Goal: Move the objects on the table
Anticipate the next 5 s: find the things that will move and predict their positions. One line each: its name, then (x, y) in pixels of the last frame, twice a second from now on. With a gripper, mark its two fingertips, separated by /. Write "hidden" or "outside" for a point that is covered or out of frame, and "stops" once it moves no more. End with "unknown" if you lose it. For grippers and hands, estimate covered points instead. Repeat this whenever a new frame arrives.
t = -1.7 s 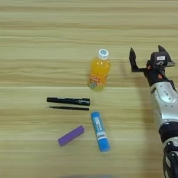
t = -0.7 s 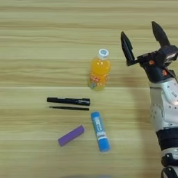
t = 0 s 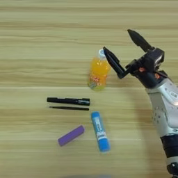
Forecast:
orange juice bottle: (99, 71) (99, 71) (99, 71) (100, 70) (100, 70) (103, 68) (110, 66) (119, 65) (127, 66) (129, 67) (128, 74)
black robot gripper: (104, 47)/(128, 30) (98, 60)/(119, 44) (92, 74)/(110, 57) (91, 73)/(109, 58) (91, 72)/(108, 58) (94, 71)/(110, 58) (101, 68)/(115, 57) (111, 66)/(123, 57) (121, 67)/(132, 58) (122, 69)/(133, 59) (121, 77)/(132, 65)

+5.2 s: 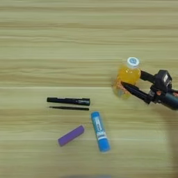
black robot gripper: (121, 82)/(131, 69) (119, 84)/(128, 71) (116, 90)/(128, 73) (117, 83)/(130, 65) (117, 76)/(133, 57) (122, 63)/(140, 42) (125, 76)/(139, 45) (115, 116)/(117, 82) (114, 147)/(106, 111) (108, 144)/(100, 108) (101, 140)/(93, 105)

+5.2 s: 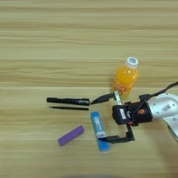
blue glue stick: (100, 132) (93, 130) (91, 132) (99, 130) (101, 132) (99, 131) (100, 135) (103, 131) (107, 125) (123, 108) (124, 108)
purple rectangular block: (71, 136) (71, 136) (70, 137) (70, 138) (68, 139) stops
black robot gripper: (98, 139)/(91, 104) (93, 138)/(85, 104) (95, 141)/(88, 107) (102, 143)/(95, 110) (105, 142)/(97, 111) (109, 150)/(101, 125) (108, 147)/(102, 129) (108, 140)/(105, 126) (111, 131)/(109, 120) (125, 115)/(126, 105) (125, 115)/(126, 102)

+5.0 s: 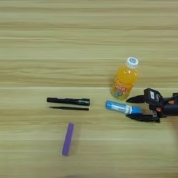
blue glue stick: (124, 108) (123, 111) (123, 115) (123, 118) (123, 118) (123, 118) (123, 118) (123, 118) (123, 118) (123, 118) hidden
black robot gripper: (125, 115)/(126, 102) (125, 120)/(124, 100) (123, 128)/(122, 102) (122, 136)/(120, 105) (118, 135)/(115, 103) (112, 137)/(106, 104) (101, 145)/(93, 110) (94, 148)/(84, 113) (86, 151)/(75, 115) (76, 151)/(67, 115) (70, 158)/(63, 123)

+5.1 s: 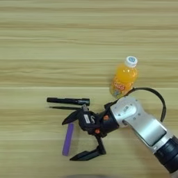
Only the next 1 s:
purple rectangular block: (68, 139) (67, 142) (66, 145)
black robot gripper: (70, 160)/(62, 124) (69, 154)/(64, 130) (68, 148)/(66, 136)

